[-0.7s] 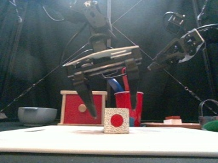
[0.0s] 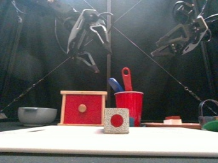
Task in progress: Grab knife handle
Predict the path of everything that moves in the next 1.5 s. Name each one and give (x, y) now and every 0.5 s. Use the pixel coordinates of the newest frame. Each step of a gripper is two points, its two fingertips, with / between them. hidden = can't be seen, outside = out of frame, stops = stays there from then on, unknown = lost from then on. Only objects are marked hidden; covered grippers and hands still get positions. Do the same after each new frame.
robot's left gripper: (99, 64)/(106, 49) (78, 50)/(75, 37) (78, 50)/(75, 38) (73, 57)/(71, 47)
robot's right gripper: (160, 40)/(155, 51) (158, 42)/(154, 53) (140, 51)/(141, 61) (131, 66)/(133, 73)

